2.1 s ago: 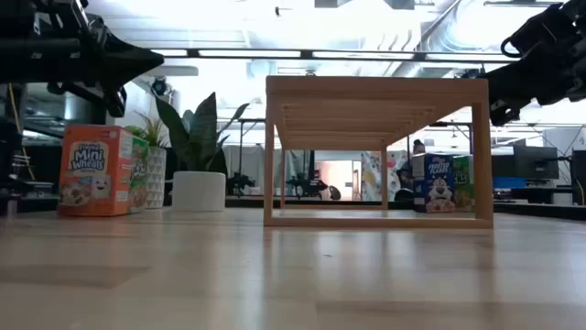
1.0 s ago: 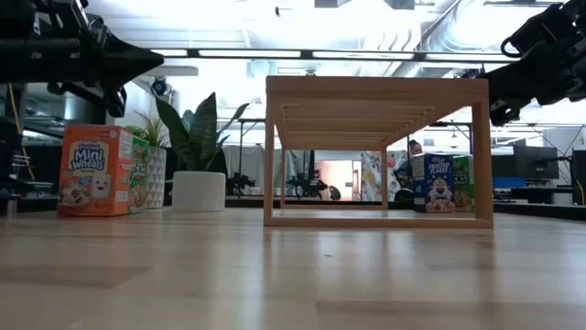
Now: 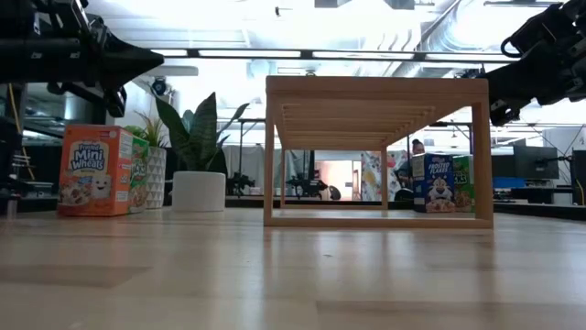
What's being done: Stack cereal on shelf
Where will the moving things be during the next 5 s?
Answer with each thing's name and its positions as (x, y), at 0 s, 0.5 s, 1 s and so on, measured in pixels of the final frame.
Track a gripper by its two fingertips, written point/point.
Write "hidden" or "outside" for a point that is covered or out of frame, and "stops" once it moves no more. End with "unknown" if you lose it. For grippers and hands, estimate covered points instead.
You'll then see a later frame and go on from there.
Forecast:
robot's right gripper: (473, 86)/(473, 86) (473, 86)/(473, 86) (473, 86)/(473, 86) (473, 86)/(473, 86) (473, 86)/(473, 86) (472, 83)/(472, 83) outside (436, 44)/(444, 49) (419, 110)/(447, 114) (424, 139)/(452, 140) (423, 159)/(448, 162)

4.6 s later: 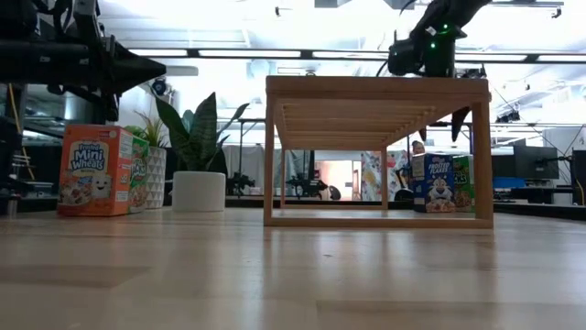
blue Frosted Flakes box: (433, 183) (439, 177) (444, 171) (452, 150) (424, 72) (398, 85) hidden hidden hidden hidden hidden
robot's right gripper: (424, 140)/(451, 141) (424, 161)/(449, 164) (430, 171)/(451, 174) (446, 139)/(460, 140) (420, 56)/(430, 64) (381, 80)/(392, 82) (374, 96)/(386, 97) (371, 95)/(384, 97) (367, 94)/(387, 96) (369, 64)/(388, 70) outside/(410, 10)

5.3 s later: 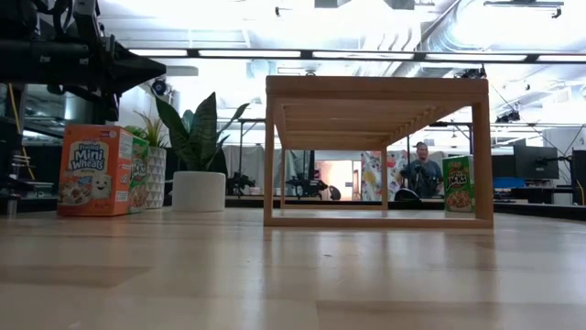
robot's right gripper: outside outside outside outside outside outside outside outside outside outside outside/(399, 4)

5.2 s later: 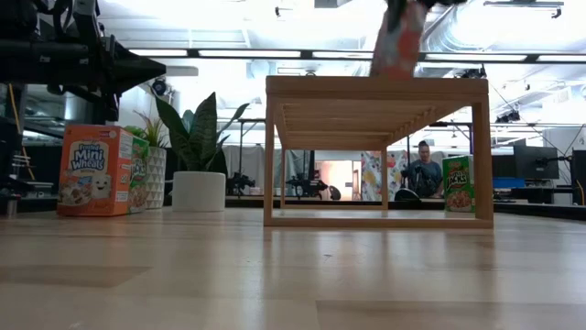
red-orange cereal box: (398, 43) (400, 78) (394, 81) (390, 87) stops
robot's left gripper: (167, 70)/(167, 70) (167, 70)/(167, 70) (167, 70)/(167, 70) (167, 70)/(167, 70) (167, 70)/(167, 70) (167, 70)/(167, 70) (167, 70)/(167, 70) (167, 70)/(167, 70) (167, 70)/(167, 70) (167, 67)/(167, 67) (165, 41)/(165, 41)
robot's right gripper: (392, 34)/(404, 38) (393, 71)/(405, 74) (386, 74)/(399, 76) (380, 84)/(392, 86) (377, 85)/(398, 88) (371, 78)/(395, 84) (375, 56)/(397, 64) outside/(377, 3) outside outside outside

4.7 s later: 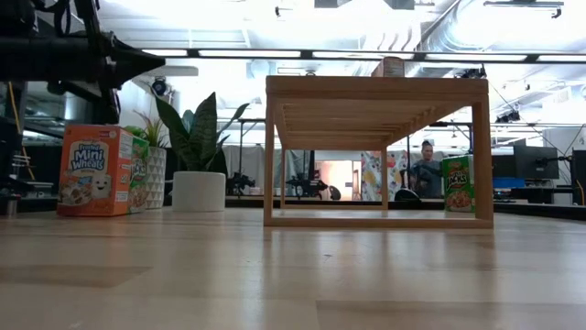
orange Mini Wheats box: (95, 171) (95, 171) (95, 171) (95, 171) (95, 171) (95, 171) (92, 169) (102, 88) (204, 9) (309, 27) (328, 65)
robot's left gripper: (167, 62)/(167, 62) (166, 12)/(166, 12) (161, 22)/(161, 21) (115, 99)/(101, 92) (98, 116)/(77, 109) (98, 140)/(77, 137) (99, 147)/(80, 143) (75, 92)/(66, 83) outside (299, 21)/(299, 17) (317, 57)/(319, 56)

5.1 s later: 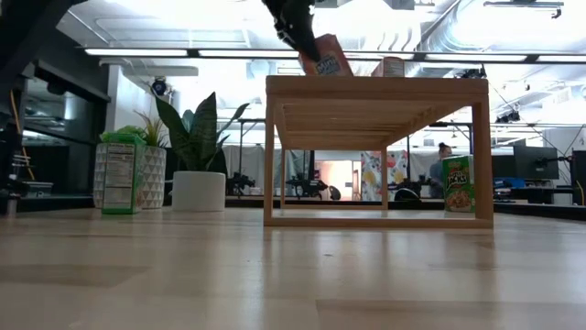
orange Mini Wheats box: (328, 72) (326, 80) (331, 82) (338, 87) (342, 88) stops
robot's left gripper: (314, 61)/(317, 59) (315, 59)/(318, 55) (319, 73)/(323, 69) (319, 86)/(326, 81) (323, 76)/(331, 70) (306, 51)/(311, 46) (313, 82)/(313, 82) (326, 87)/(326, 87) (332, 84)/(332, 84) (332, 84)/(332, 84) (303, 16)/(303, 16)

